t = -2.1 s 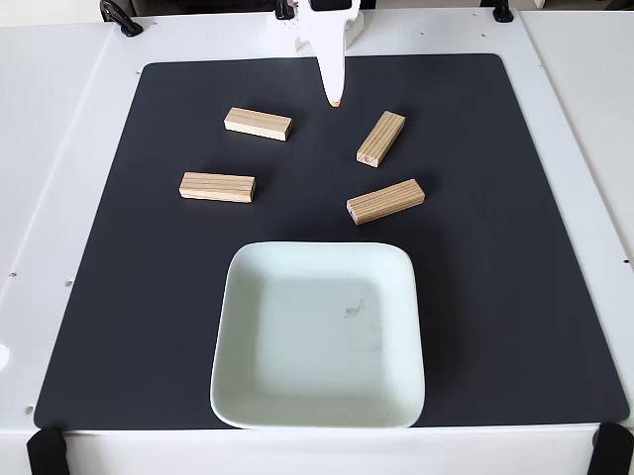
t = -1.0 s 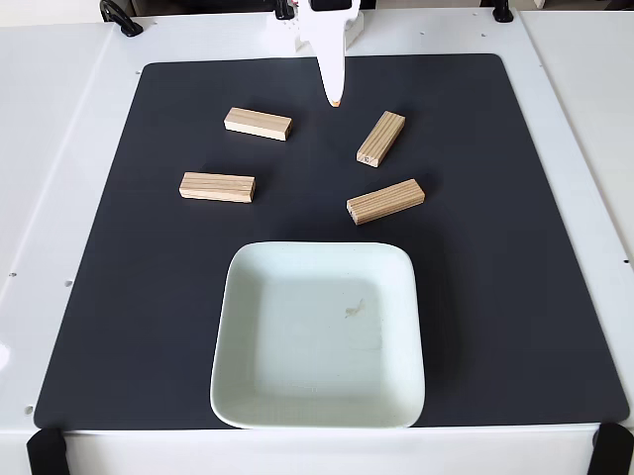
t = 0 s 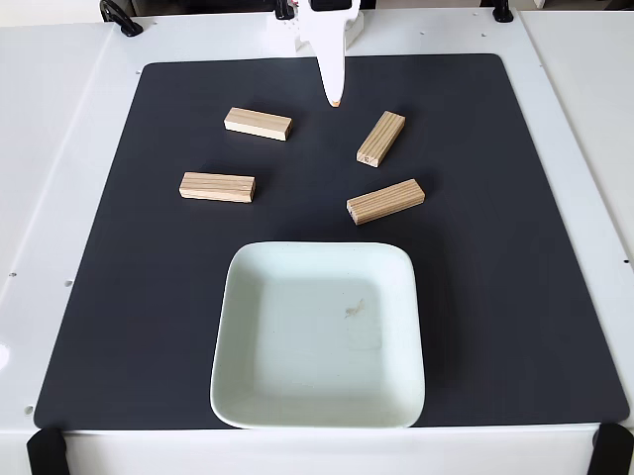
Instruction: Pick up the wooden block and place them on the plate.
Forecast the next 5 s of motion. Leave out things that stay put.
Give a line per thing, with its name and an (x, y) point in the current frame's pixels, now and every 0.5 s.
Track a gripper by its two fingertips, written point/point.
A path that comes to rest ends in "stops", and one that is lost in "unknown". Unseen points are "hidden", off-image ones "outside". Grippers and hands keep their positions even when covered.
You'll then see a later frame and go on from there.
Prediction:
wooden block: (217, 187) (217, 187) (217, 187) (217, 187) (217, 187) (217, 187) (217, 187) (217, 187) (219, 184) (223, 162) (264, 90)
gripper: (334, 109)/(334, 108) (299, 56)/(299, 55) (222, 85)/(220, 86) (220, 145)/(218, 146) (222, 138)/(208, 164) (218, 147)/(204, 176) (215, 175)/(200, 206) (221, 180)/(210, 212) (221, 180)/(215, 195) (222, 164)/(218, 175) (250, 91)/(249, 92)

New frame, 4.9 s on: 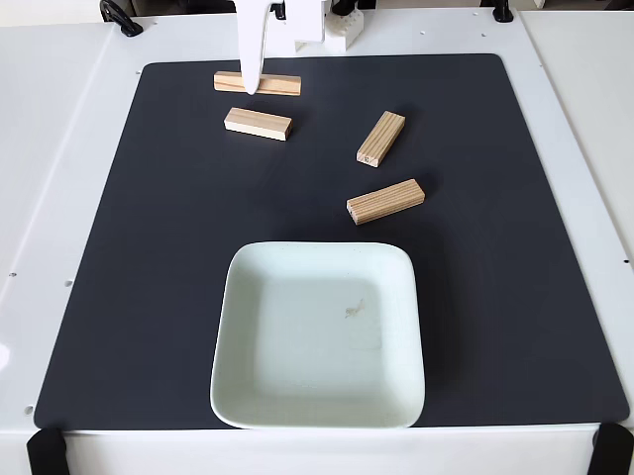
wooden block: (258, 83) (290, 120) (287, 326) (298, 338) (310, 351) (321, 363) stops
gripper: (253, 90)/(251, 94) (282, 132)/(282, 130) (287, 319)/(285, 327) (302, 362)/(302, 370) (331, 361)/(332, 370) (320, 335)/(318, 380) (323, 300)/(323, 324) (302, 131)/(301, 131) (270, 92)/(270, 93) (252, 96)/(252, 96) (246, 97)/(235, 117)

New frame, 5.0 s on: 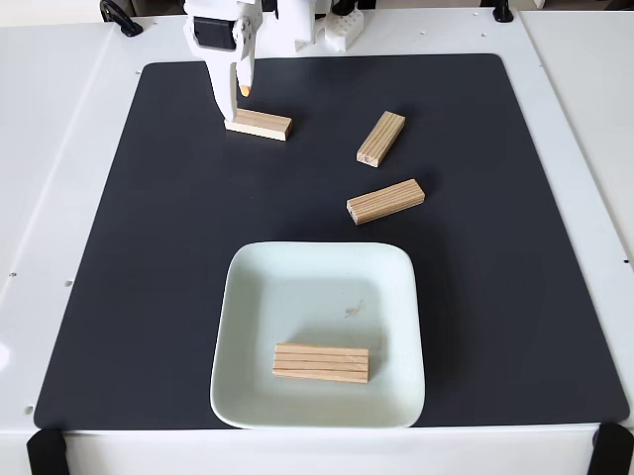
wooden block: (259, 124) (259, 124) (258, 120) (257, 116) (257, 109) (258, 125) (262, 247) (312, 277) (333, 289) (322, 329) (305, 383)
gripper: (246, 97)/(235, 117) (256, 99)/(244, 125) (266, 109)/(257, 135) (264, 116)/(259, 130) (258, 110)/(254, 118) (254, 124)/(249, 124) (266, 262)/(260, 268) (327, 294)/(326, 300) (341, 293)/(341, 299) (329, 295)/(328, 304) (325, 291)/(318, 321)

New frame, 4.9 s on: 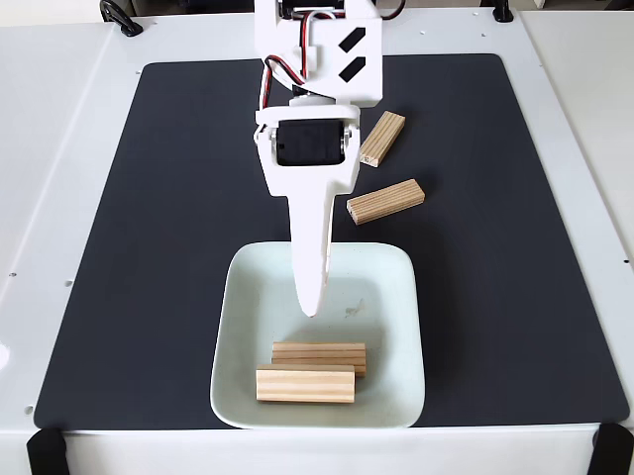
wooden block: (380, 139) (380, 139) (380, 139) (380, 139) (380, 139) (380, 139) (379, 138) (369, 136) (371, 120) (380, 108) (330, 204)
gripper: (325, 291)/(318, 321) (322, 224)/(322, 226) (334, 107)/(334, 107) (352, 100)/(352, 100) (373, 116)/(373, 116) (367, 120)/(413, 139) (353, 116)/(400, 140) (356, 129)/(381, 142) (357, 127)/(370, 133) (375, 91)/(388, 90) (344, 205)/(347, 209)

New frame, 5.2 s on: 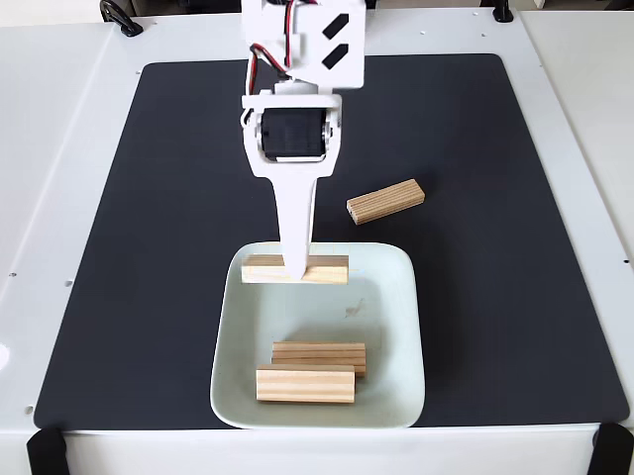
wooden block: (295, 269) (299, 291) (303, 332) (304, 341) stops
wooden block: (385, 202) (385, 202) (385, 202) (385, 202) (385, 202) (385, 202) (385, 202) (385, 202) (385, 194) (384, 187) (386, 123)
gripper: (312, 259)/(311, 266) (311, 294)/(310, 302) (304, 295)/(298, 320) (330, 233)/(331, 264) (345, 127)/(345, 128) (372, 158)/(372, 158) (367, 178)/(377, 190) (364, 182)/(386, 211) (364, 194)/(383, 220) (366, 193)/(373, 203) (369, 127)/(377, 129)

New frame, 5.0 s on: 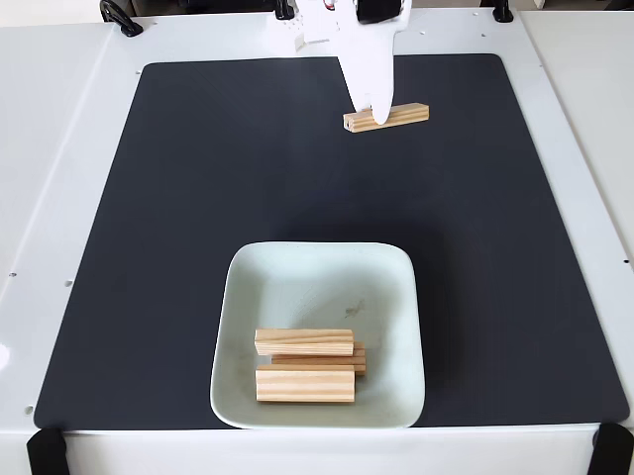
wooden block: (386, 118) (338, 168) (304, 264) (302, 296) (306, 307) (306, 298) stops
gripper: (368, 124)/(376, 125) (327, 163)/(328, 165) (290, 269)/(287, 277) (289, 279)/(285, 286) (289, 276)/(272, 310) (322, 184)/(321, 185) (331, 53)/(331, 53) (301, 15)/(301, 15) (308, 94)/(308, 94) (308, 110)/(308, 110) (308, 110)/(308, 110)

